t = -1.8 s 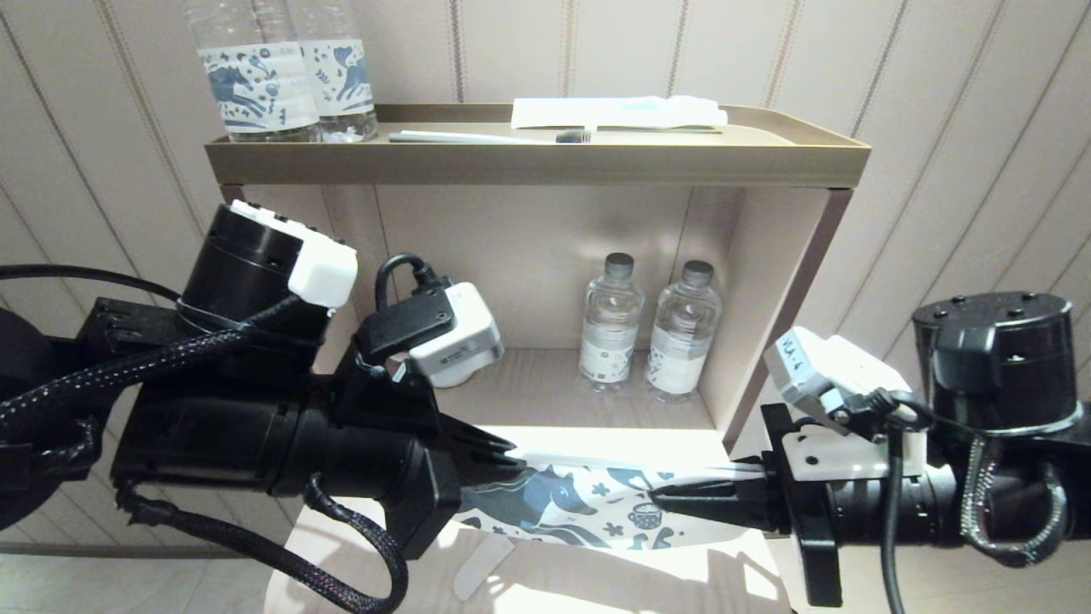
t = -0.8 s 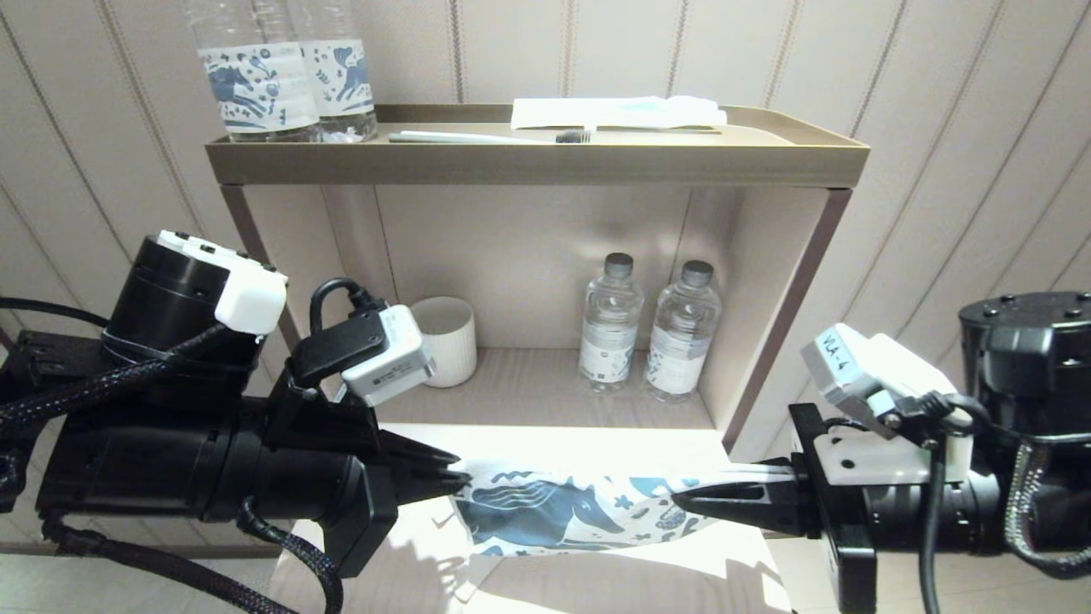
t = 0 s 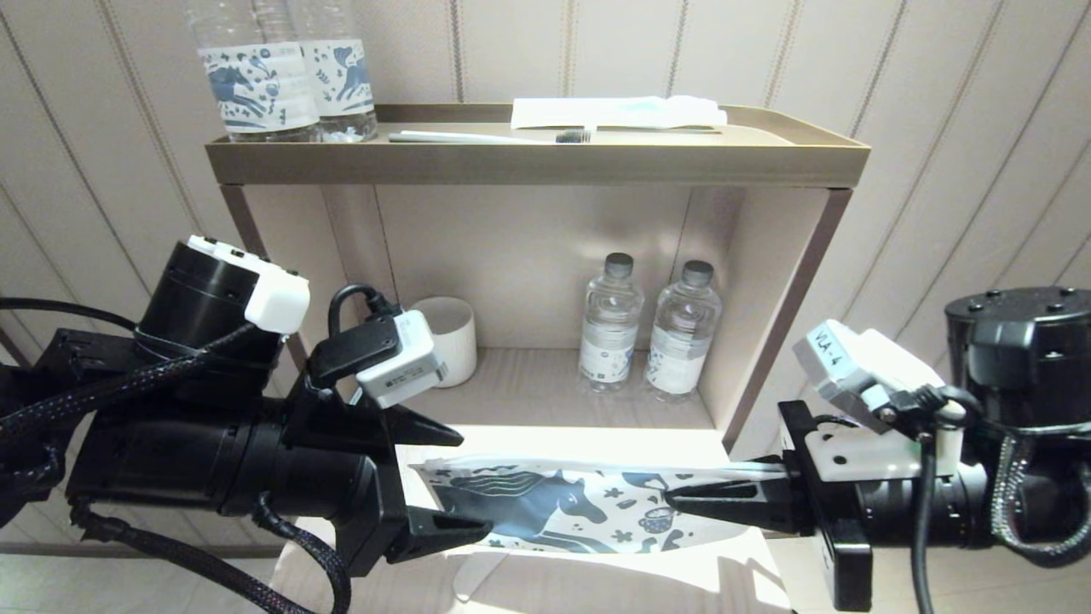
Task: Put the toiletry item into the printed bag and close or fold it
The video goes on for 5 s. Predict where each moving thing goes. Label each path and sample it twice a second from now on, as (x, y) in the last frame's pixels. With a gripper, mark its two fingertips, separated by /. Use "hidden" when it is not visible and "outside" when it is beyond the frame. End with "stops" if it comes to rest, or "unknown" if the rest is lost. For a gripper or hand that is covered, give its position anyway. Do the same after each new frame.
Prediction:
horse-print zip bag: (593, 507) (588, 489) (583, 471) (576, 484) (580, 479) (589, 464) (601, 447) (631, 422) (654, 402) (659, 393) (664, 385)
robot's left gripper: (459, 441)/(490, 525) (481, 493)/(482, 497) (500, 476)/(501, 479) (525, 497)/(526, 500) (526, 484)/(534, 510) (484, 453)/(515, 541) (453, 453)/(495, 567) (391, 510)/(463, 590) (362, 598)/(401, 606) outside (441, 590)/(478, 611)
robot's right gripper: (669, 494)/(669, 490) (661, 485)/(661, 481) (635, 492)/(635, 488) (605, 485)/(605, 481) (607, 485)/(607, 481) (630, 480)/(630, 476) (665, 452)/(666, 448) (706, 424)/(706, 421) (717, 413)/(717, 409) (721, 407)/(721, 404) (733, 396)/(732, 393)

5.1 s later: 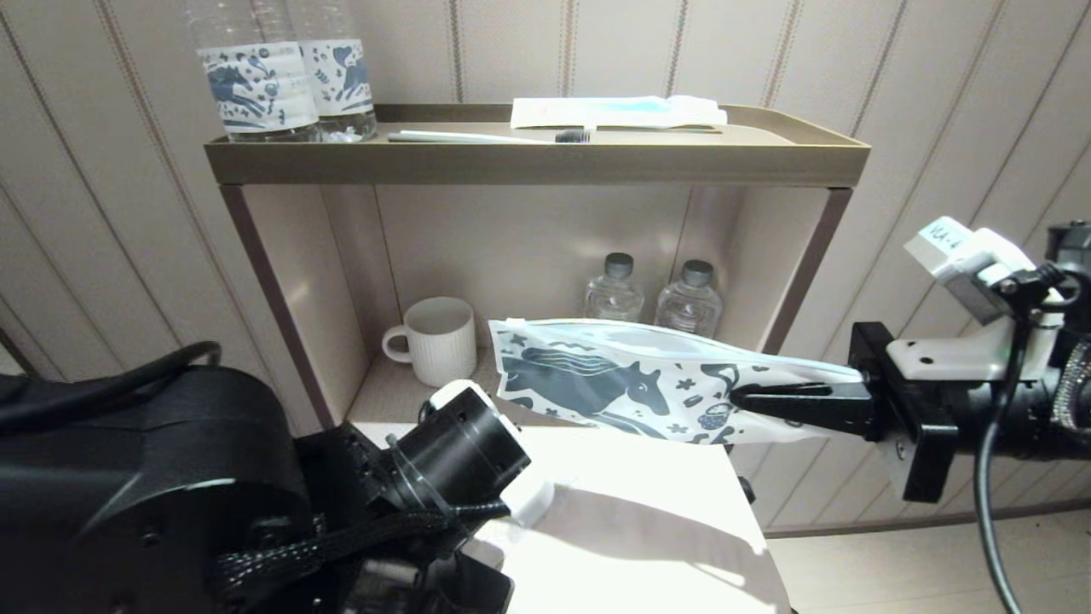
white comb: (498, 546) hidden hidden hidden hidden hidden hidden hidden hidden (489, 481) (381, 510)
robot's left gripper: (441, 581)/(486, 607) (439, 541)/(516, 587) (427, 505)/(509, 556) (415, 494)/(497, 539) (401, 487)/(485, 529) (399, 479)/(486, 520) (439, 485)/(526, 527) (432, 481)/(515, 522) (433, 491)/(492, 522) (455, 502)/(473, 512) (461, 501)/(479, 511)

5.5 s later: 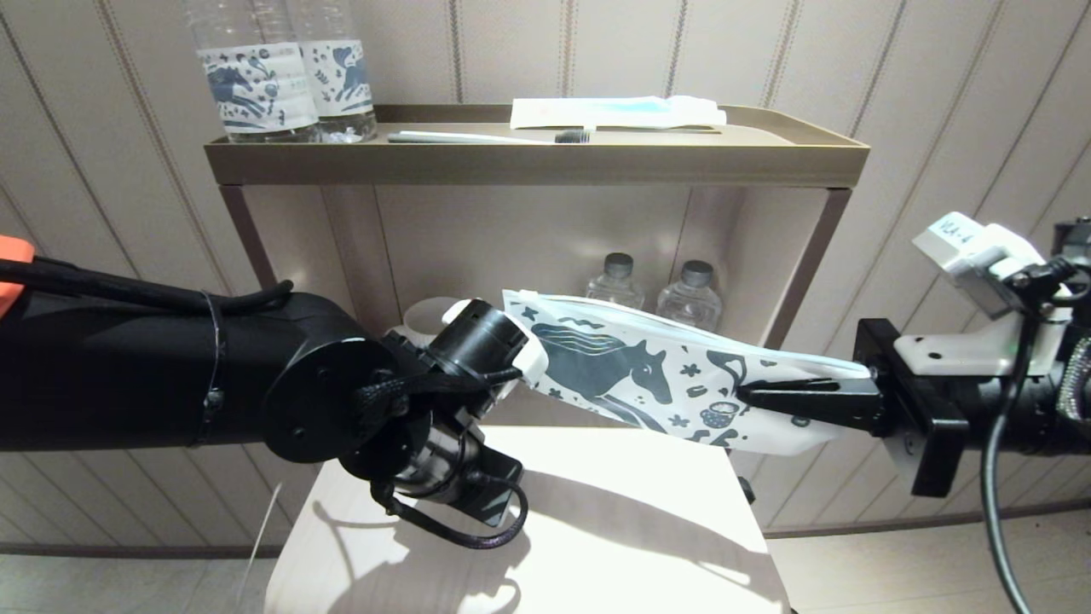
horse-print zip bag: (675, 375) (673, 377) (670, 379) (668, 380) (668, 379) (668, 378) (667, 383) (665, 395) (655, 423) (646, 439) (640, 449)
small white tube: hidden hidden hidden hidden hidden hidden hidden (433, 421) (469, 360) (483, 345) (509, 337)
robot's left gripper: (479, 482)/(480, 483) (493, 479)/(495, 480) (486, 482)/(487, 483) (466, 499)/(486, 509) (461, 475)/(521, 504) (476, 477)/(511, 494) (480, 488)/(482, 489) (420, 467)/(422, 468) (460, 377)/(462, 378) (465, 366)/(467, 366) (499, 356)/(502, 357)
robot's right gripper: (740, 389)/(740, 386) (738, 390)/(738, 387) (733, 393)/(733, 390) (728, 391)/(728, 388) (724, 392)/(724, 389) (724, 392)/(723, 389) (725, 389)/(725, 386) (725, 400)/(725, 397) (716, 434)/(716, 431) (704, 449)/(704, 445) (697, 457)/(697, 454)

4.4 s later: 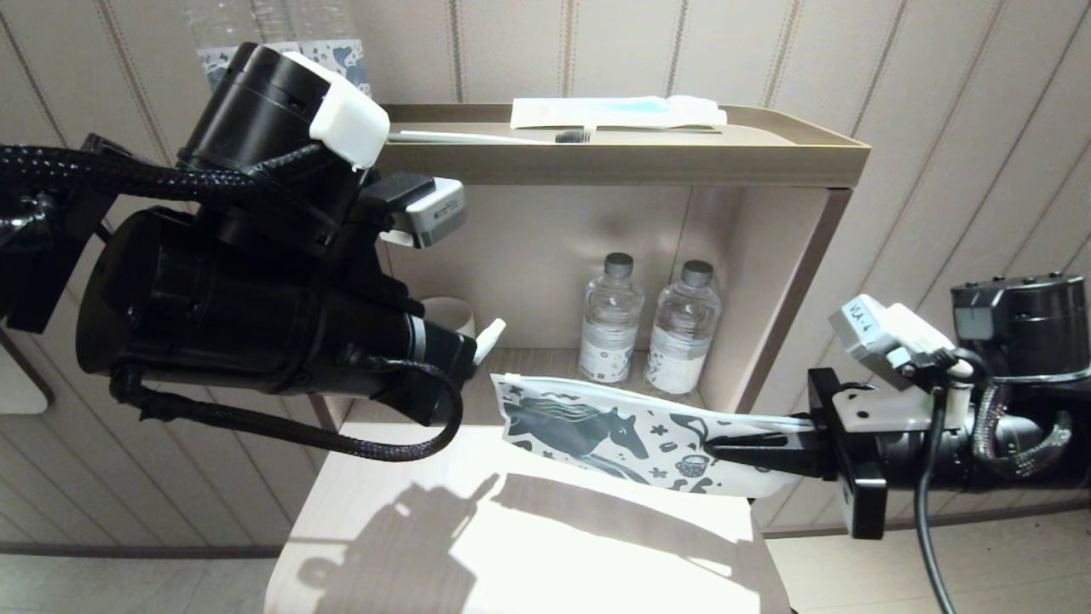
horse-print zip bag: (648, 437) (641, 447) (638, 455) (638, 457) (638, 460) (638, 460) (638, 459) (640, 457) (643, 459) (636, 464) (628, 467)
small white tube: (481, 348) (497, 334) (559, 350) (610, 391) (617, 409) (623, 398) (631, 382) (621, 394) (607, 399) (586, 412) hidden
robot's left gripper: (465, 367)/(467, 368) (484, 352)/(486, 353) (541, 368)/(543, 369) (593, 412)/(595, 414) (598, 427)/(600, 428) (609, 389)/(611, 390) (610, 396)/(612, 398) (606, 407)/(608, 409) (586, 410)/(588, 412) (562, 423)/(563, 425) (558, 443)/(559, 446)
robot's right gripper: (708, 444)/(708, 441) (699, 456)/(699, 452) stops

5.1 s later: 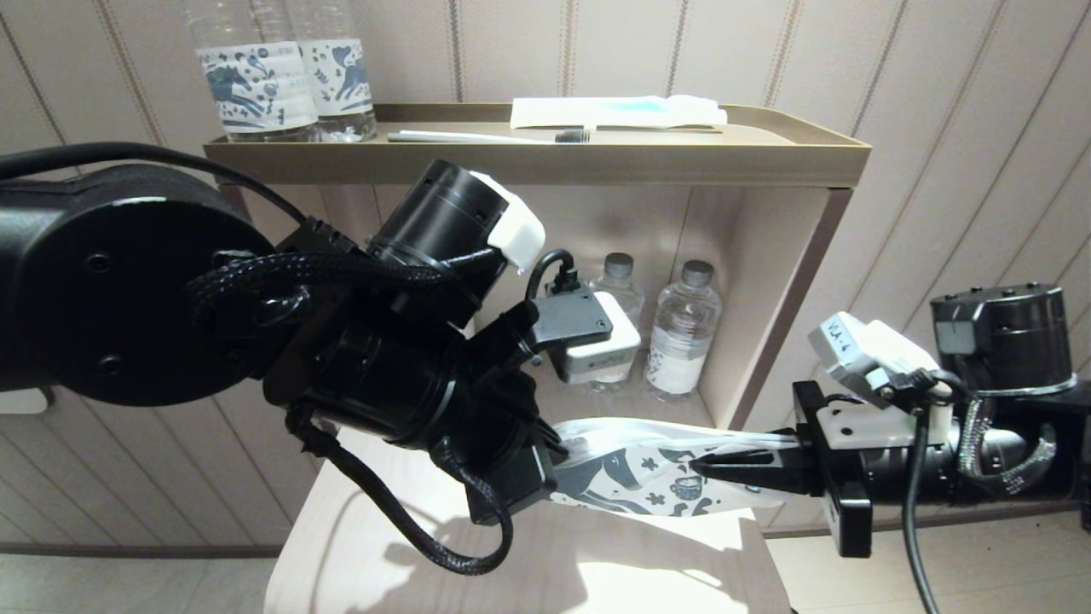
robot's left gripper: (558, 448)/(559, 451) (567, 440)/(568, 442) (573, 422)/(581, 443) (552, 382)/(582, 465) (464, 348)/(502, 461) (424, 375)/(477, 480) (432, 372)/(495, 466) (456, 408)/(502, 485) (484, 425)/(485, 428) (462, 408)/(463, 410) (452, 404)/(462, 421)

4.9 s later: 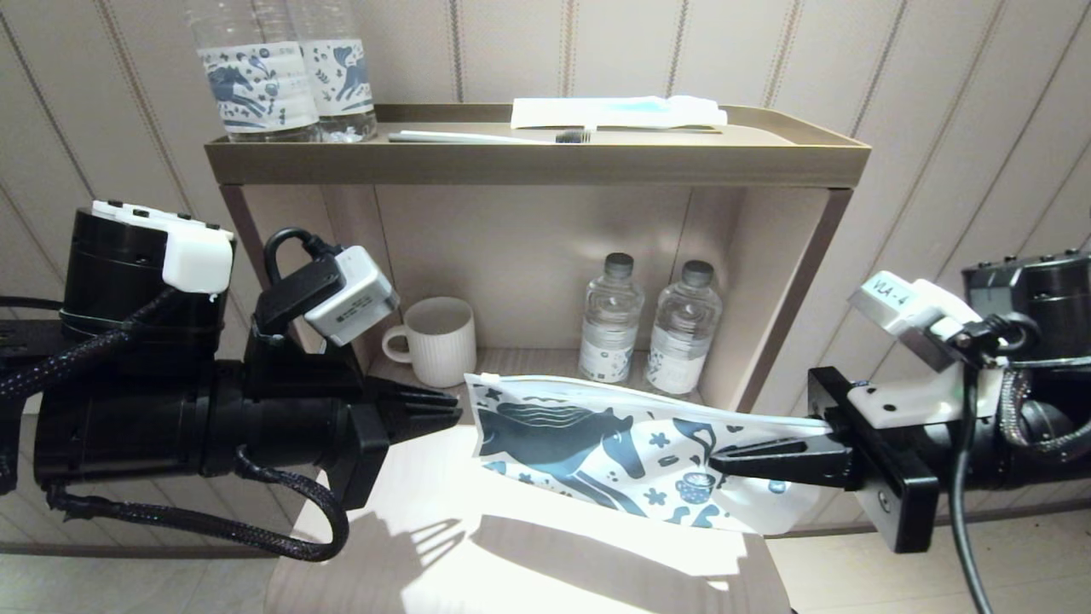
horse-print zip bag: (641, 454) (633, 474) (626, 491) (628, 486) (631, 479) (635, 481) (639, 482) (637, 476) (618, 460) (601, 459) (616, 475)
robot's left gripper: (454, 406)/(459, 414) (455, 425)/(478, 499) (477, 423)/(510, 510) (500, 372)/(554, 440) (504, 386)/(560, 463) (504, 380)/(561, 458) (522, 403)/(552, 446) (540, 427)/(541, 429) (529, 431)/(531, 434) (526, 441)/(527, 444) (542, 471)/(543, 473)
robot's right gripper: (712, 457)/(711, 453) (697, 489)/(695, 484) (703, 491)/(702, 486) (709, 488)/(707, 484) (721, 481)/(719, 476) (724, 484)/(721, 479) (722, 486)/(720, 481) (717, 491)/(715, 486) (694, 468)/(693, 464) (683, 467)/(680, 449) (697, 481)/(686, 411)

